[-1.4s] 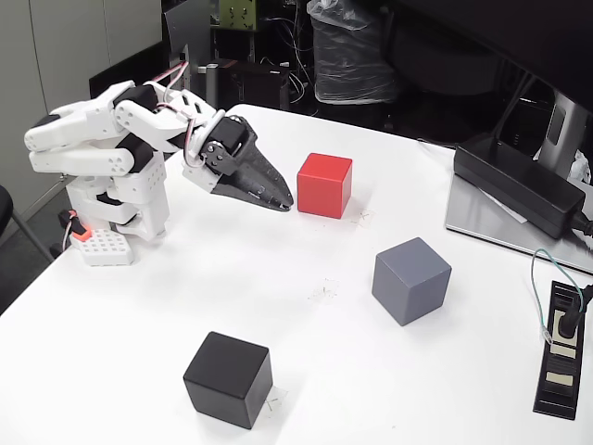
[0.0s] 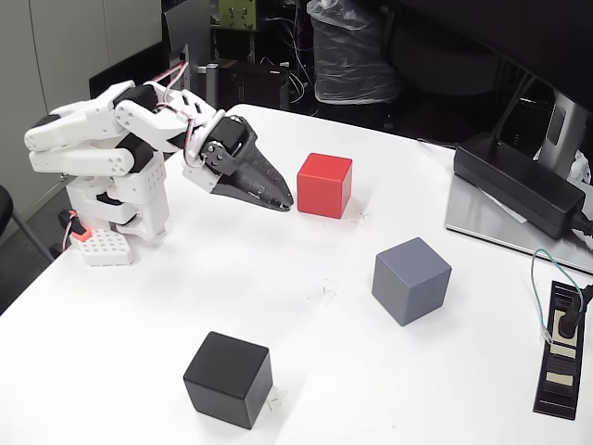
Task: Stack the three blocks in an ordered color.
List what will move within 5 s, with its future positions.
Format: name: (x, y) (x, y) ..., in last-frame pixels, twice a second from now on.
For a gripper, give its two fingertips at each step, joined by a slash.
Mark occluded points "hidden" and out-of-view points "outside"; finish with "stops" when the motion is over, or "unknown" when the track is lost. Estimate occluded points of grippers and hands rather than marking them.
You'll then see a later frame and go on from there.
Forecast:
gripper: (292, 208)/(293, 207) (292, 208)/(293, 207) (292, 208)/(293, 207) (292, 208)/(293, 207) (293, 207)/(294, 206) (292, 209)/(294, 207) (291, 183)/(301, 167) (297, 150)/(322, 107) (323, 191)/(370, 150) (341, 253)/(395, 224) (377, 260)/(422, 229)

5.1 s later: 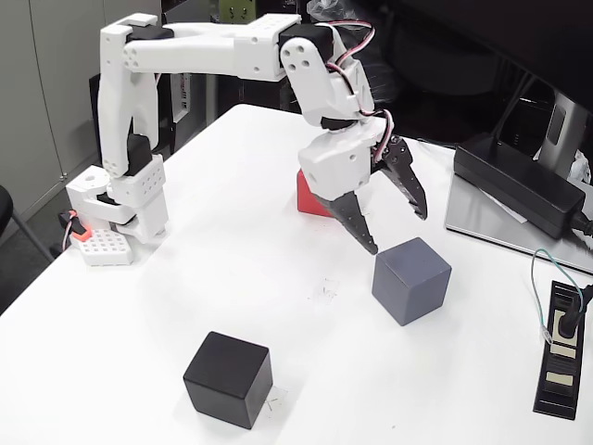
gray cube: (411, 281) (411, 281) (411, 281) (411, 281) (410, 284) (394, 270) (400, 207) (388, 127) (342, 122) (324, 141) (324, 150)
gripper: (379, 253)/(421, 223) (377, 255)/(428, 219) (382, 270)/(438, 230) (383, 291)/(435, 257) (387, 291)/(425, 265) (365, 279)/(404, 257) (380, 213)/(418, 186) (369, 132)/(397, 104) (318, 125)/(343, 102) (311, 146)/(336, 124) (309, 155)/(334, 133)

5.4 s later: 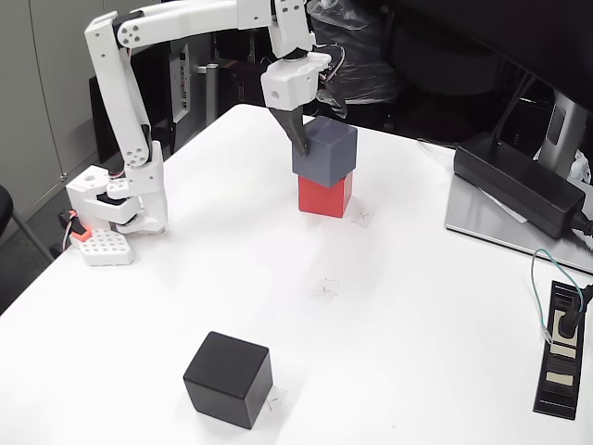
black cube: (229, 379) (229, 379) (229, 379) (229, 379) (229, 379) (229, 379) (227, 379) (224, 373) (240, 343) (286, 243) (328, 108)
gripper: (308, 153)/(342, 123) (304, 144)/(341, 111) (291, 126)/(340, 87) (233, 202)/(326, 174) (182, 294)/(273, 297) (166, 363)/(247, 388) (192, 368)/(275, 387) (195, 373)/(250, 385) (215, 345)/(271, 352) (252, 246)/(316, 238) (303, 119)/(356, 86)

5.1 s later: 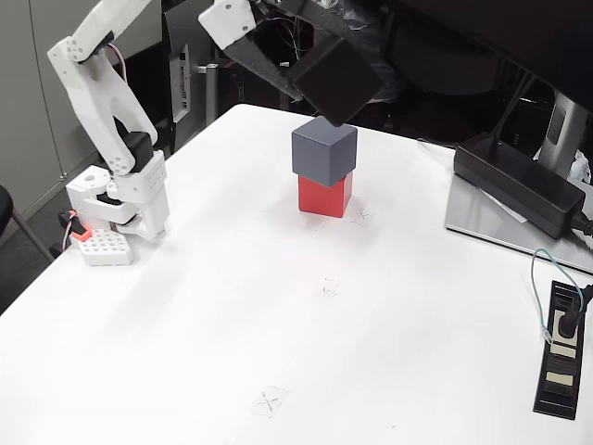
black cube: (335, 81) (323, 62) (321, 88) (320, 107) (316, 107) (310, 88) (313, 89) (304, 102) stops
gripper: (307, 97)/(355, 62) (300, 76)/(338, 45) (305, 104)/(348, 82) (296, 118)/(339, 99) (292, 117)/(335, 98) (287, 101)/(326, 78) (289, 99)/(330, 75) (282, 112)/(324, 91) stops

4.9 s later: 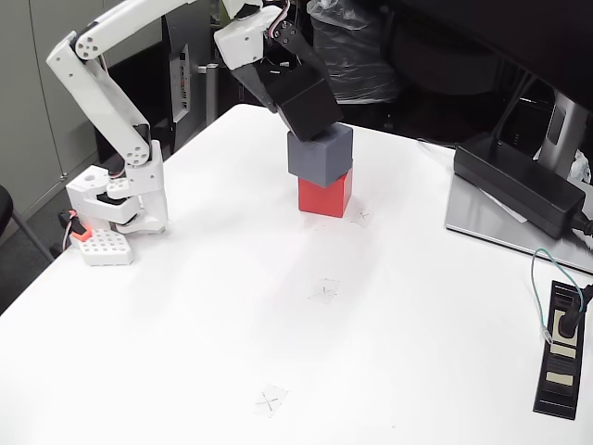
black cube: (304, 102) (315, 110) stops
gripper: (281, 112)/(323, 91) (280, 110)/(336, 82) (280, 110)/(336, 81) (258, 57)/(304, 5) (221, 60)/(222, 57) (219, 86)/(220, 86) (262, 136)/(262, 135) (293, 207)/(293, 207) stops

